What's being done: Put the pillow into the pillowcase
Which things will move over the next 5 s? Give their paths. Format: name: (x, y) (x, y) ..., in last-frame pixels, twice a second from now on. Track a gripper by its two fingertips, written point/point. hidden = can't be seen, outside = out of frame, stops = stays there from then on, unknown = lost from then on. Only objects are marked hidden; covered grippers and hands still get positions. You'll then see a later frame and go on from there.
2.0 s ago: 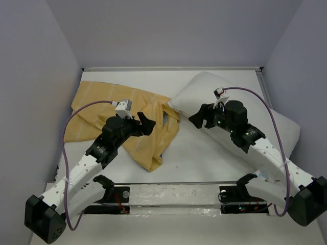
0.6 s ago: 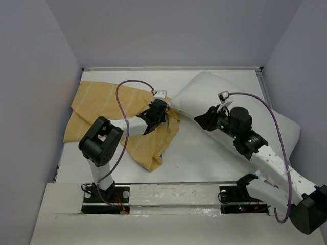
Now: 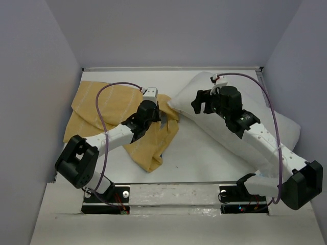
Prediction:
white pillow: (239, 124) (239, 124) (236, 120) (227, 144) (218, 142) (216, 136) (216, 135) (216, 134) (217, 134) stops
robot's left gripper: (158, 111)/(158, 111) (160, 107)/(160, 107) (157, 102)/(157, 102) (153, 96)/(153, 96) (154, 96)/(154, 96) (152, 101)/(155, 101) (139, 125)/(146, 124) (150, 142)/(158, 141) (159, 138)/(159, 138) (155, 137)/(164, 138) (159, 137)/(159, 137)
robot's right gripper: (192, 102)/(207, 99) (197, 87)/(212, 83) (209, 86)/(209, 86) (187, 139)/(187, 139) (179, 136)/(179, 136) (178, 111)/(178, 111) (179, 109)/(179, 109) stops

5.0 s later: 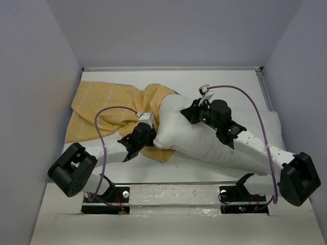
white pillow: (219, 133) (219, 133) (219, 133) (215, 131) (217, 125) (221, 120) (223, 126) (225, 131) (226, 132) (226, 131) (223, 130)
yellow pillowcase: (120, 114) (120, 114) (120, 113) (119, 113) (119, 111) (120, 109) (123, 119) (124, 124) (126, 130) stops
robot's left gripper: (159, 137)/(159, 137) (151, 135)/(163, 134) (158, 132)/(158, 132) (156, 127)/(156, 127) (155, 128)/(155, 128) (159, 123)/(159, 123) (182, 129)/(182, 129) (168, 116)/(181, 122) (162, 104)/(174, 106) (163, 103)/(170, 105) (171, 102)/(171, 102)
robot's right gripper: (180, 111)/(180, 111) (180, 112)/(180, 112) (180, 112)/(180, 112) (174, 114)/(174, 114) (180, 96)/(180, 96) (187, 91)/(187, 91) (178, 101)/(178, 101) (179, 115)/(179, 115) (181, 117)/(183, 117) (180, 118)/(188, 115) (176, 117)/(177, 116)

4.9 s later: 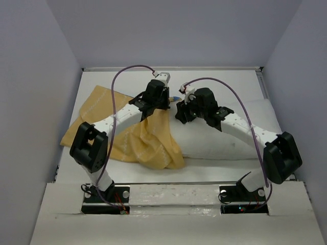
white pillow: (224, 130) (222, 130) (222, 129) (223, 128) (227, 127) (227, 127) (225, 128) (218, 130) (214, 129) (214, 130) (215, 132)
yellow pillowcase: (126, 130) (128, 126) (134, 121) (138, 116) (137, 113) (137, 111) (138, 108) (131, 119) (129, 126) (130, 127) (131, 128)
robot's left gripper: (169, 102)/(169, 102) (188, 93)/(188, 93) (199, 95)/(203, 96) (161, 111)/(174, 112) (162, 143)/(175, 145) (173, 135)/(173, 135) (169, 103)/(169, 103) (188, 103)/(188, 103) (182, 139)/(182, 139) (169, 108)/(183, 112) (163, 107)/(177, 110)
robot's right gripper: (175, 117)/(181, 113) (174, 117)/(174, 117) (177, 107)/(177, 107) (196, 94)/(196, 94) (194, 91)/(205, 91) (183, 126)/(198, 120) (195, 107)/(195, 107) (183, 110)/(183, 110) (177, 108)/(177, 108) (176, 127)/(176, 127) (178, 128)/(178, 128)

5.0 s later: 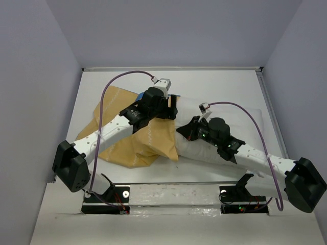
white pillow: (215, 132) (215, 133) (212, 139) (208, 138) (211, 131) (214, 129) stops
yellow pillowcase: (131, 128) (133, 128) (132, 123) (129, 127) (140, 108) (143, 107) (145, 109) stops
robot's left gripper: (163, 108)/(177, 111) (177, 98)/(177, 98) (200, 82)/(200, 82) (164, 98)/(180, 100) (145, 130)/(161, 131) (134, 127)/(149, 124) (120, 134)/(133, 126) (131, 137)/(132, 137) (126, 82)/(126, 82) (135, 108)/(147, 106) (145, 121)/(159, 123)
robot's right gripper: (178, 128)/(178, 128) (173, 132)/(173, 132) (168, 130)/(168, 130) (168, 121)/(168, 121) (177, 105)/(177, 105) (182, 107)/(182, 107) (187, 107)/(187, 107) (187, 109)/(187, 109) (185, 111)/(185, 111) stops

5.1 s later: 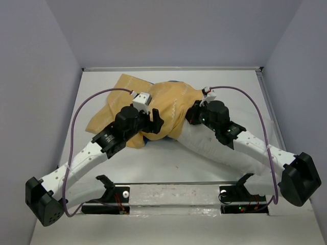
white pillow: (215, 129) (215, 129) (211, 134) (206, 142) (209, 141) (210, 140) (211, 136) (213, 125) (213, 119) (212, 119) (215, 112)
yellow pillowcase: (144, 111) (144, 111) (150, 107) (145, 110) (145, 108) (147, 105) (147, 105) (145, 105) (144, 105) (144, 103) (141, 113)
robot's left gripper: (149, 116)/(163, 121) (154, 113)/(161, 116) (171, 83)/(171, 83) (183, 98)/(183, 98) (154, 108)/(166, 110) (153, 120)/(165, 123) (170, 113)/(170, 113) (178, 126)/(190, 132) (161, 140)/(173, 143) (159, 126)/(172, 127) (189, 137)/(189, 137)
robot's right gripper: (183, 111)/(183, 111) (182, 113)/(182, 113) (175, 116)/(175, 116) (174, 108)/(174, 108) (178, 105)/(178, 105) (178, 105)/(178, 105) (179, 106)/(179, 106) (180, 89)/(180, 89) (182, 90)/(182, 90) (181, 91)/(181, 91) (175, 87)/(175, 87)

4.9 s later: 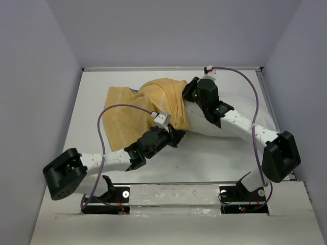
white pillow: (218, 111) (206, 115) (209, 120) (209, 121) (186, 143) (183, 142) (176, 152) (171, 160) stops
yellow pillowcase: (144, 111) (131, 121) (130, 124) (129, 124) (109, 121) (111, 121) (112, 119) stops
robot's left gripper: (185, 131)/(185, 131) (183, 141)/(192, 148) (159, 101)/(173, 106) (168, 87)/(183, 92) (178, 94)/(178, 94) (159, 83)/(173, 88) (159, 97)/(159, 97) (163, 97)/(172, 102) (155, 99)/(167, 106) (161, 104)/(161, 104) (167, 104)/(167, 104)
robot's right gripper: (179, 88)/(179, 88) (171, 98)/(171, 98) (180, 110)/(191, 109) (208, 112)/(208, 112) (175, 131)/(175, 131) (179, 122)/(193, 119) (186, 127)/(186, 127) (177, 138)/(179, 137) (177, 135)/(179, 135) (175, 136)/(180, 135) (166, 125)/(178, 121)

